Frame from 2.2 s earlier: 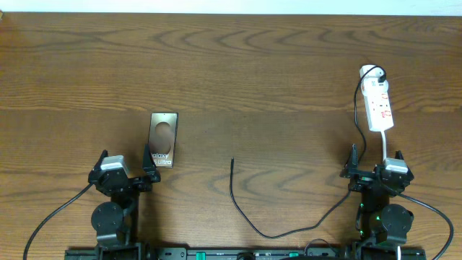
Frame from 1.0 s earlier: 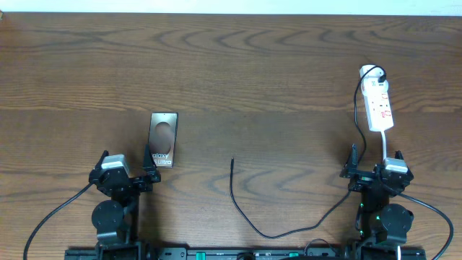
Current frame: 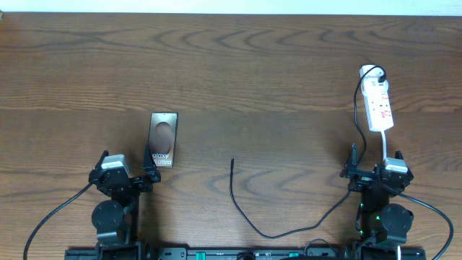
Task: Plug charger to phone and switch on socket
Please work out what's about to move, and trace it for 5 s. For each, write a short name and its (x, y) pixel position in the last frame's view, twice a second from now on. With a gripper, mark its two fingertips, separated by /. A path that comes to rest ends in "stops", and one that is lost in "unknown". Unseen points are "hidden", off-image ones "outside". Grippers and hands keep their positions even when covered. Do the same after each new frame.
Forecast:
robot's left gripper: (109, 151)/(147, 147) (109, 151)/(147, 147) (108, 150)/(147, 146) (102, 141)/(143, 137) (115, 125)/(151, 124) (120, 130)/(156, 130) (141, 133)/(175, 134) (148, 132)/(180, 134) (145, 134)/(177, 136) (146, 136)/(178, 138) (146, 138)/(178, 140)

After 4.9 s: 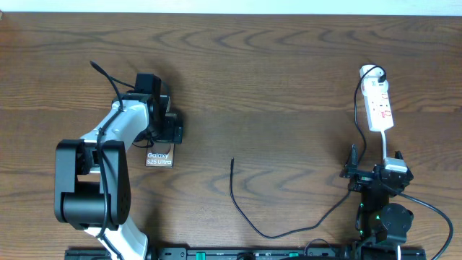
Galaxy smartphone: (162, 139) (161, 139) (161, 139) (160, 139) (160, 139) (160, 139) (160, 140) (166, 137) (193, 121) (214, 108) (211, 103)
robot's left gripper: (146, 137)/(178, 139) (147, 138)/(177, 140) (148, 139)/(175, 140) (149, 139)/(175, 141) (149, 139)/(174, 141) (150, 139)/(174, 141) (150, 139)/(174, 141) (149, 143)/(173, 144) (168, 124)/(191, 122) (214, 113)/(224, 94) (206, 105)/(206, 76)

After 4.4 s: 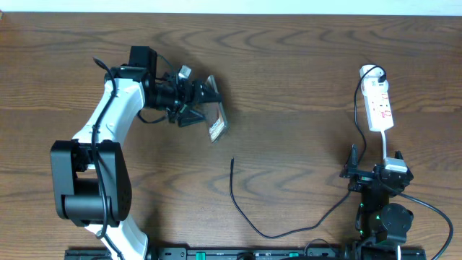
Galaxy smartphone: (214, 109) (211, 104) (208, 98) (206, 94) (206, 94) (206, 92) (204, 87) (209, 80) (231, 76) (256, 77) (258, 78)
robot's left gripper: (207, 116)/(220, 101) (208, 106)/(209, 78) (207, 105)/(206, 76) (207, 105)/(206, 76) (207, 105)/(206, 76) (207, 105)/(206, 76) (205, 96)/(206, 70) (204, 84)/(209, 60) (229, 86)/(236, 61) (254, 89)/(261, 63) (256, 90)/(264, 65)
robot's right gripper: (354, 146)/(395, 152) (354, 146)/(395, 152) (354, 146)/(395, 152) (354, 146)/(395, 152) (354, 146)/(395, 152) (354, 146)/(395, 152) (347, 140)/(389, 139) (312, 88)/(342, 88) (257, 93)/(286, 84) (250, 96)/(279, 91) (250, 91)/(268, 89)

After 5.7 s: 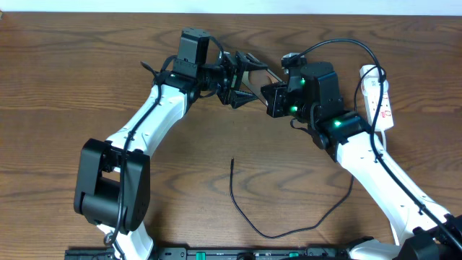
Galaxy smartphone: (262, 80) (279, 67) (268, 58) (258, 50) (252, 50) (249, 56) (238, 62) (200, 67) (161, 71) stops
robot's left gripper: (261, 93)/(270, 68) (263, 90)/(273, 59) (243, 63)/(251, 33) (244, 46)/(245, 16) (250, 49)/(252, 26) (247, 37)/(247, 35) (243, 36)/(243, 34) (163, 32)/(163, 31) (167, 39)/(167, 38) stops
robot's right gripper: (263, 89)/(263, 89) (280, 77)/(281, 77) (285, 58)/(285, 58) (257, 52)/(256, 52) (252, 58)/(252, 58) (247, 64)/(247, 64) (238, 54)/(241, 85) (237, 86)/(254, 107) (256, 132)/(289, 140) (228, 164)/(256, 167) (230, 171)/(238, 172)

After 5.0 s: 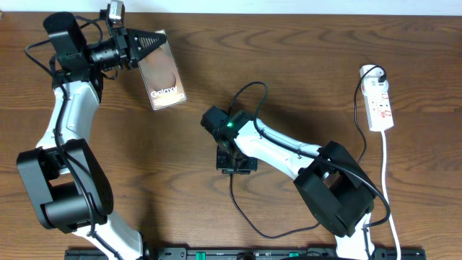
Galaxy smartphone: (161, 71) (161, 71) (161, 71) (161, 71) (161, 71) (173, 56) (175, 43) stops
black charger cable: (315, 172) (315, 172) (315, 171) (313, 163) (310, 150) (300, 142) (292, 135) (288, 130) (285, 129) stops
robot's left gripper: (167, 39)/(167, 38) (167, 39)/(167, 38) (167, 39)/(167, 38) (167, 39)/(167, 38) (167, 39)/(167, 38) (171, 24)/(171, 24) outside (173, 4)/(173, 4) stops
robot's right gripper: (230, 171)/(238, 172) (232, 163)/(241, 164) (229, 168)/(233, 168) (233, 167)/(233, 167) (228, 124)/(228, 124) (220, 110)/(220, 110) (204, 101)/(204, 101) (200, 95)/(200, 95) (198, 92)/(198, 92) stops

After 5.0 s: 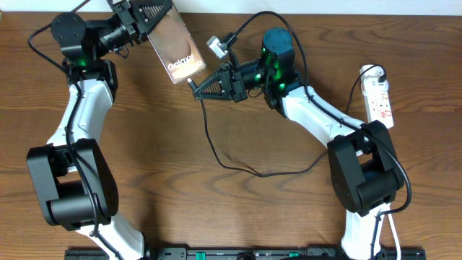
robot's right gripper: (196, 94)/(196, 94) (197, 93)/(197, 93) (198, 93)/(198, 93) (198, 93)/(198, 93) (198, 93)/(198, 93) (198, 94)/(198, 94) (197, 91)/(197, 91) (195, 86)/(195, 86) stops

